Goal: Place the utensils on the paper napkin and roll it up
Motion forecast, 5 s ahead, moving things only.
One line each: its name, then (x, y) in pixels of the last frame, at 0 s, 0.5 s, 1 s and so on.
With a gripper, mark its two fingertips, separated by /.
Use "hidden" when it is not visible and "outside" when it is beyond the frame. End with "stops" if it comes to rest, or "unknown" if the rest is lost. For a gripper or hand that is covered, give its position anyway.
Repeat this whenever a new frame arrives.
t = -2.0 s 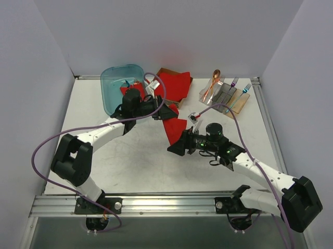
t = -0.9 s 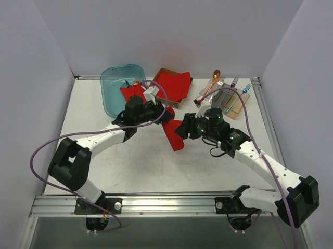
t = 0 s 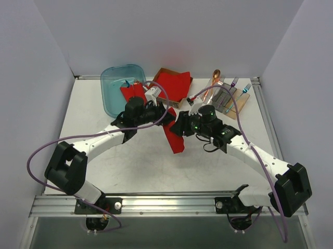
red napkin roll with copper spoon: (173, 131) (172, 131) (172, 132) (172, 133) (172, 135) (172, 136) (173, 137) (173, 135) (171, 130) (168, 123) (165, 119)
robot's left gripper: (174, 117)/(175, 118) (175, 119)/(176, 119) (173, 117)/(175, 118) (174, 110)/(174, 110) (167, 112)/(172, 113) (168, 115)/(171, 116) (169, 115)/(169, 115) (159, 110)/(168, 112) (160, 126)/(168, 127) (167, 126)/(174, 129) (169, 123)/(174, 126)
robot's right gripper: (170, 129)/(176, 127) (171, 129)/(173, 128) (170, 128)/(172, 128) (172, 133)/(173, 133) (172, 134)/(173, 133) (172, 134)/(173, 134) (172, 134)/(173, 134) (173, 134)/(174, 134) (172, 124)/(173, 124) (168, 118)/(169, 118) (165, 114)/(166, 115)

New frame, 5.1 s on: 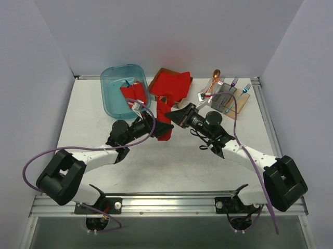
red napkin roll with copper spoon: (164, 118) (164, 117) (164, 118) (164, 119) (165, 121) (166, 124) (165, 127) (166, 130) (166, 131) stops
robot's left gripper: (170, 123)/(173, 125) (171, 123)/(173, 125) (170, 121)/(173, 123) (172, 122)/(172, 122) (172, 125)/(173, 125) (174, 129)/(174, 129) (173, 133)/(173, 133) (173, 135)/(173, 135) (172, 139)/(172, 139) stops
robot's right gripper: (165, 114)/(166, 114) (166, 113)/(166, 113) (165, 114)/(166, 115) (165, 115)/(166, 115) (169, 116)/(176, 116) (173, 111)/(177, 112) (173, 113)/(174, 113) (176, 115)/(177, 115) (177, 109)/(183, 109) (176, 110)/(179, 110) (175, 109)/(176, 109)

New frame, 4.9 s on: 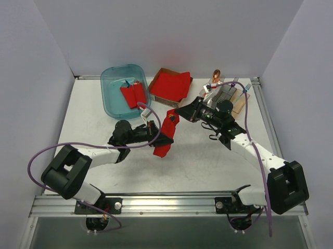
red napkin roll with copper spoon: (166, 133) (167, 133) (167, 131) (169, 124) (169, 123) (170, 123) (152, 102) (134, 84) (119, 82) (116, 87) (115, 92)
robot's left gripper: (173, 140)/(174, 140) (174, 140)/(174, 140) (174, 139)/(174, 139) (177, 129)/(177, 130) (177, 127)/(177, 128) (177, 129)/(178, 129) (163, 112)/(163, 112) (141, 83)/(142, 83) (124, 86)/(124, 86) (121, 92)/(122, 92) (120, 97)/(121, 97)
robot's right gripper: (175, 110)/(176, 110) (176, 109)/(177, 109) (176, 109)/(183, 108) (163, 119)/(168, 116) (164, 115)/(164, 114) (162, 112)/(166, 109) (171, 105)/(179, 104) (166, 101)/(176, 102) (151, 101)/(161, 103) (142, 104)/(153, 106) (142, 109)/(147, 110)

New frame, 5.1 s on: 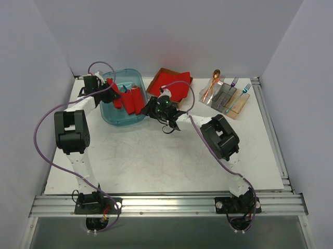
red napkin roll with copper spoon: (114, 93) (114, 98) (115, 104) (117, 107) stops
teal plastic bin: (123, 97) (123, 103) (124, 104) stops
red napkin roll with blue utensils: (127, 101) (128, 106) (128, 107) stops
red napkin roll with copper fork: (138, 100) (138, 105) (140, 107) stops
robot's left gripper: (120, 97)/(120, 97) (119, 103)/(120, 103) (120, 107)/(121, 107) (121, 111)/(122, 111) (121, 113)/(122, 112) (121, 113)/(122, 112) (119, 113)/(123, 111) (118, 113)/(123, 111) (117, 113)/(122, 111) (116, 114)/(123, 111) (114, 116)/(122, 113)
robot's right gripper: (142, 112)/(146, 113) (142, 119)/(146, 121) stops

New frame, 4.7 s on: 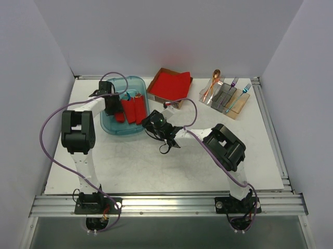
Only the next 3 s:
robot's left gripper: (115, 115)/(122, 112) (112, 117)/(123, 114) (111, 117)/(124, 114) (109, 109)/(122, 105) (106, 105)/(121, 101) (102, 123)/(118, 118) (101, 139)/(116, 134)
robot's right gripper: (143, 122)/(146, 124) (143, 122)/(146, 124) (142, 122)/(146, 124) (141, 122)/(147, 125) (137, 119)/(153, 123) (164, 111)/(183, 111) (188, 123)/(209, 123)

